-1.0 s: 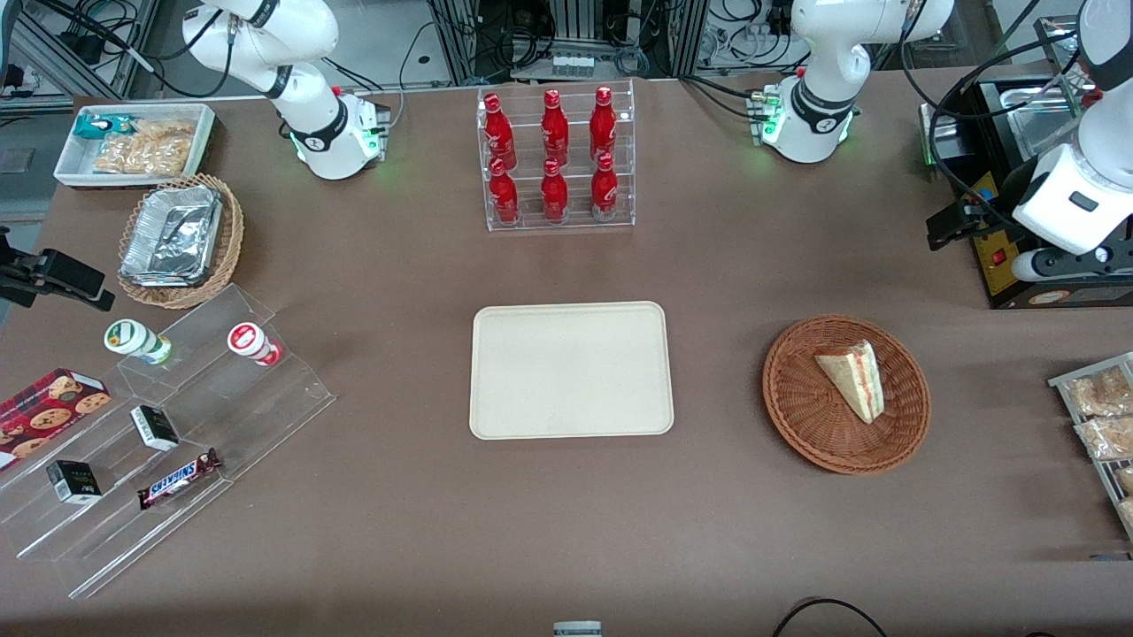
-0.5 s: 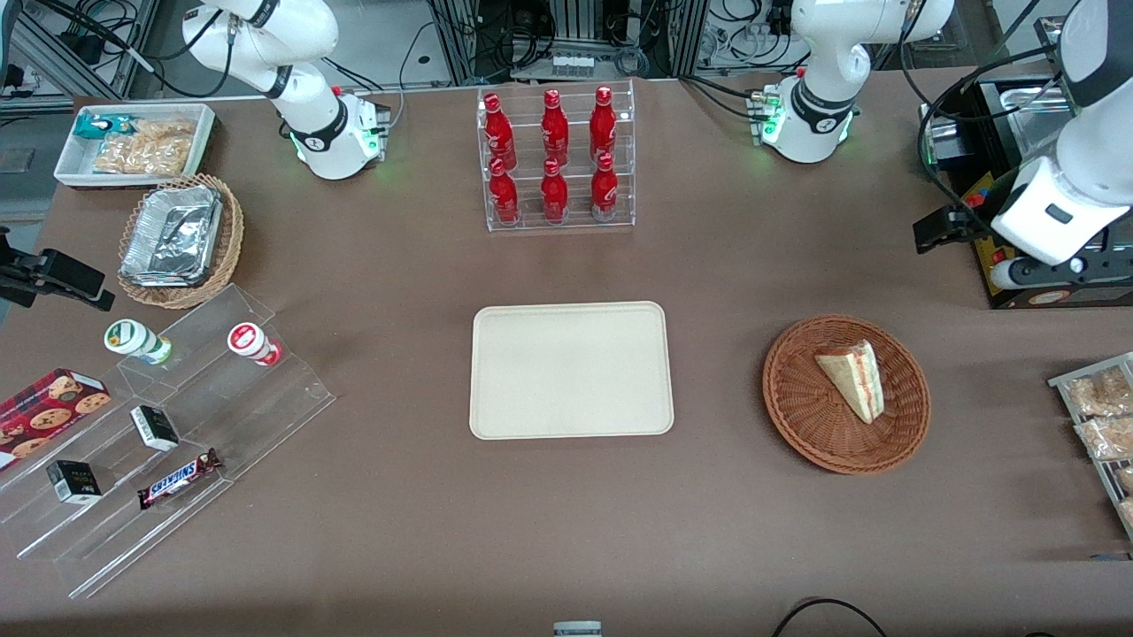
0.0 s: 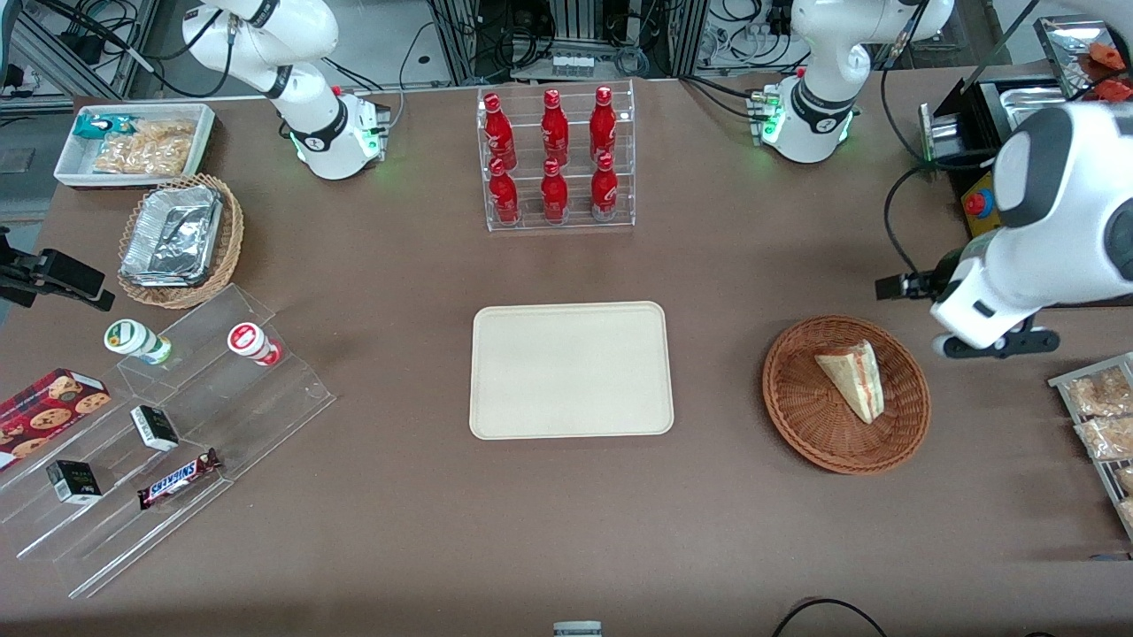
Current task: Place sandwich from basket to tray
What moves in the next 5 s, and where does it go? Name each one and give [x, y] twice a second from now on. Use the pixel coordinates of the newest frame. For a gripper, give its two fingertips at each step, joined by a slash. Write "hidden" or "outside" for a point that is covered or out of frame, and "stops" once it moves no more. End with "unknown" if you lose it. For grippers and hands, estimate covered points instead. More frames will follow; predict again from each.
wrapped triangular sandwich: [853, 379] [853, 379] [853, 379] [853, 379] [853, 379] [852, 381] [843, 385] [805, 383] [690, 387] [612, 382] [601, 381]
gripper: [885, 292]/[947, 287] [856, 333]/[912, 329] [845, 346]/[896, 338] [838, 367]/[882, 349] [827, 376]/[866, 354] [829, 378]/[859, 360] [847, 372]/[855, 368] [805, 363]/[813, 362] [681, 366]/[689, 365] [604, 361]/[612, 361] [580, 357]/[588, 356]

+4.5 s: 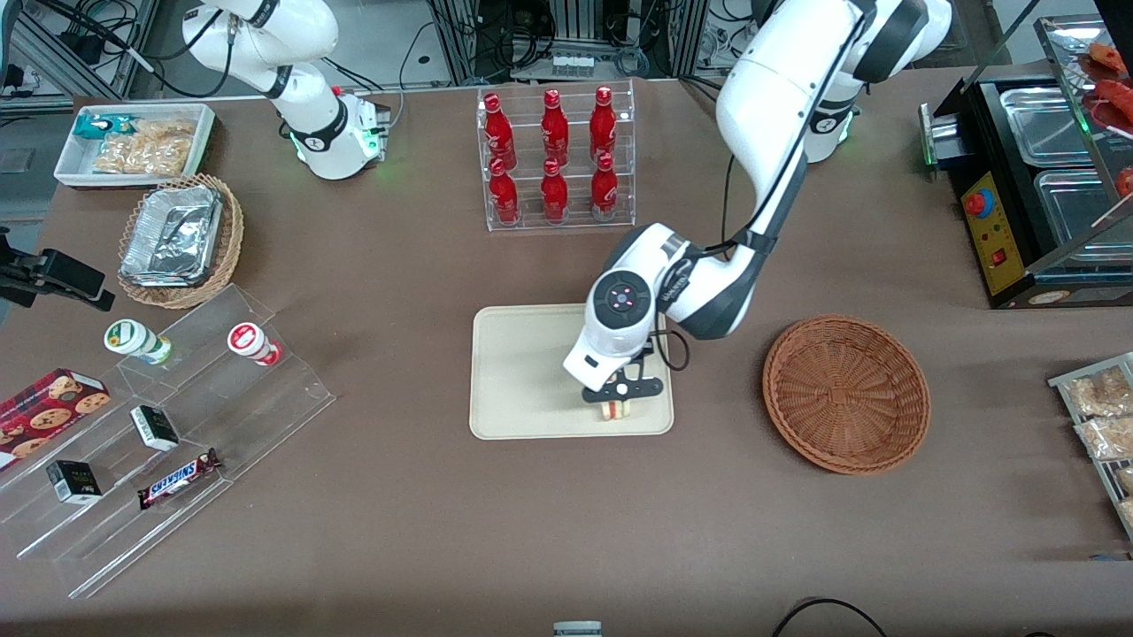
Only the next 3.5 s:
wrapped triangular sandwich: [612, 382] [602, 381] [591, 380] [581, 379] stops
gripper: [608, 362]/[616, 361] [581, 357]/[589, 356] [566, 362]/[596, 359] [582, 341]/[636, 334] [657, 348]/[713, 333] [743, 341]/[801, 325] [848, 293]/[910, 282] [932, 242]/[1001, 237]

